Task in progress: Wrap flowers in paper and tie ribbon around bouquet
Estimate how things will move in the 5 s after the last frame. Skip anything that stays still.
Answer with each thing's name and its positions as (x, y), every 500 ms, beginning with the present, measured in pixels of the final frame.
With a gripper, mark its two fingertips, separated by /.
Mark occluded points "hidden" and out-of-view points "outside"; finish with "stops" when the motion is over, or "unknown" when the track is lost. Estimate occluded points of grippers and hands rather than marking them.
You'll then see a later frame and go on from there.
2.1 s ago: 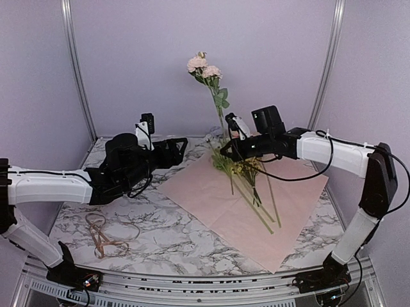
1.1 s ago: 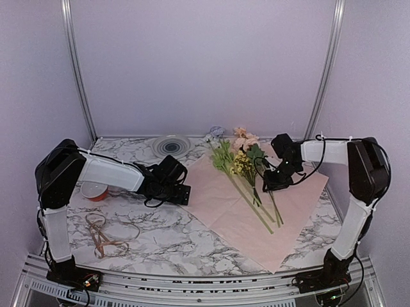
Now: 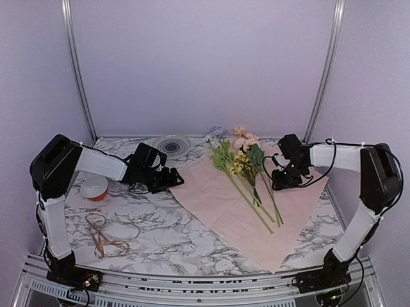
pink wrapping paper: (249, 200) (249, 199) (236, 201) (227, 202) (227, 202) (226, 202) stops
pale pink rose stem: (258, 164) (258, 164) (247, 166) (239, 168) (236, 168) stops
peach flower stem: (250, 156) (250, 156) (239, 158) (232, 159) stops
yellow flower sprig: (247, 172) (247, 172) (233, 175) (224, 176) stops
blue flower stem: (231, 160) (231, 160) (220, 162) (213, 164) stops
white flower leafy stem: (226, 169) (226, 169) (214, 172) (206, 173) (204, 172) stops
robot's left gripper: (169, 188)/(184, 182) (181, 188)/(181, 188) (160, 192)/(161, 192) (156, 196)/(156, 196) (155, 196)/(156, 196) (152, 195)/(156, 194) (137, 160)/(160, 164) (204, 225)/(207, 247) (227, 254)/(219, 277) (233, 267)/(230, 276) (229, 254)/(229, 254)
robot's right gripper: (274, 188)/(283, 186) (273, 187)/(283, 186) (267, 189)/(277, 188) (249, 201)/(257, 198) (238, 202)/(247, 199) (232, 203)/(240, 197) (234, 215)/(243, 209) (235, 227)/(243, 221) (238, 236)/(245, 229) (237, 236)/(245, 230) (239, 229)/(247, 225)

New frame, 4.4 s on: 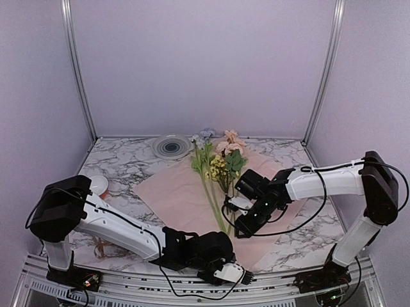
robot's left gripper: (234, 262)/(228, 277) (229, 259)/(229, 259) (228, 235)/(228, 235) (222, 219)/(222, 219) (224, 217)/(224, 218) (223, 214)/(225, 220) (213, 201)/(217, 211) (202, 235)/(203, 238) (185, 241)/(186, 244) (199, 224)/(201, 228) (204, 235)/(206, 239)
robot's right gripper: (237, 236)/(245, 230) (239, 232)/(247, 227) (234, 211)/(242, 207) (242, 206)/(249, 203) (237, 217)/(244, 214) (239, 221)/(239, 221) (239, 217)/(239, 217) stops

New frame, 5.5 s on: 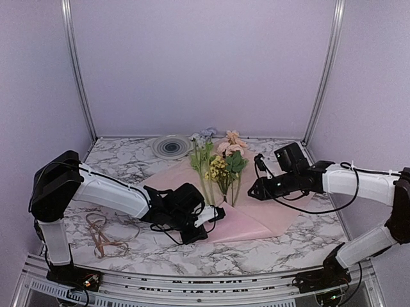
robot's left gripper: (204, 235)/(206, 239) (204, 235)/(206, 239) (198, 239)/(200, 243) (180, 243)/(182, 246) (196, 224)/(198, 226) (208, 233)/(209, 235) (207, 233)/(209, 236) (207, 233)/(209, 236) (240, 225)/(241, 229) (238, 232)/(239, 236) (236, 231)/(238, 235)
robot's right gripper: (247, 194)/(252, 194) (232, 237)/(232, 237) (246, 236)/(246, 236) (249, 236)/(249, 236) (250, 235)/(250, 235) (255, 233)/(255, 233) (276, 237)/(276, 237) (276, 224)/(285, 223) (277, 220)/(287, 222) (258, 231)/(271, 233) (253, 236)/(262, 236)

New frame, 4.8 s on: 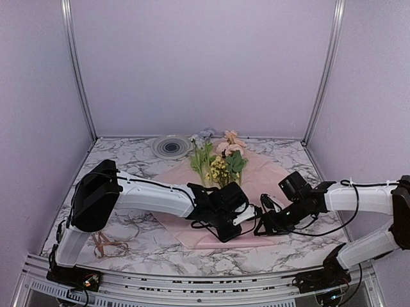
robot's left gripper: (237, 231)/(238, 235) (236, 230)/(237, 234) (233, 227)/(235, 231) (232, 224)/(235, 229) (230, 205)/(236, 215) (228, 208)/(233, 218) (233, 221)/(237, 230) (231, 227)/(235, 236) (231, 227)/(235, 236) (233, 226)/(237, 235) (240, 225)/(244, 234)
robot's right gripper: (255, 233)/(266, 233) (252, 238)/(260, 239) (253, 241)/(256, 241) (250, 241)/(250, 241) (249, 233)/(249, 233) (248, 225)/(248, 225) (248, 223)/(248, 223) (256, 215)/(262, 215) (271, 225)/(286, 225) (271, 235)/(284, 238) (266, 236)/(279, 241)

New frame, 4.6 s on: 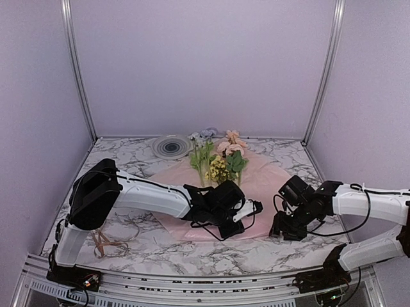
pink wrapping paper: (224, 195) (224, 195) (224, 195) (224, 195) (224, 195) (220, 192) (217, 191) (216, 190) (215, 189) (211, 186) (203, 182)
robot's left gripper: (238, 223)/(242, 232) (240, 225)/(244, 234) (240, 225)/(244, 234) (240, 225)/(244, 234) (240, 224)/(243, 233) (238, 220)/(242, 229) (236, 218)/(241, 226) (226, 210)/(232, 219) (194, 210)/(205, 219) stops
robot's right gripper: (269, 235)/(283, 238) (264, 234)/(277, 240) (260, 229)/(274, 237) (257, 226)/(272, 235) (267, 232)/(267, 232) (261, 217)/(261, 217) (245, 218)/(245, 218) (245, 222)/(245, 222) (245, 223)/(245, 223) (239, 214)/(239, 214) (218, 210)/(218, 210)

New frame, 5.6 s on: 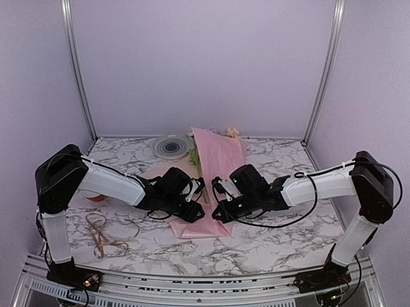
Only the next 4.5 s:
pink wrapping paper: (201, 183) (199, 187) (199, 188) stops
robot's left gripper: (194, 210)/(203, 215) (191, 187)/(204, 190) (201, 190)/(210, 189) (200, 187)/(200, 187) (195, 192)/(196, 192) (194, 196)/(194, 196) (194, 195)/(194, 195) (181, 186)/(190, 185) (138, 202)/(153, 198) (150, 199)/(160, 195)
robot's right gripper: (213, 217)/(213, 217) (214, 221)/(214, 221) (215, 221)/(215, 221) (211, 219)/(218, 215) (220, 223)/(225, 221) (224, 225)/(229, 223) (206, 216)/(209, 214) (206, 223)/(209, 222) stops

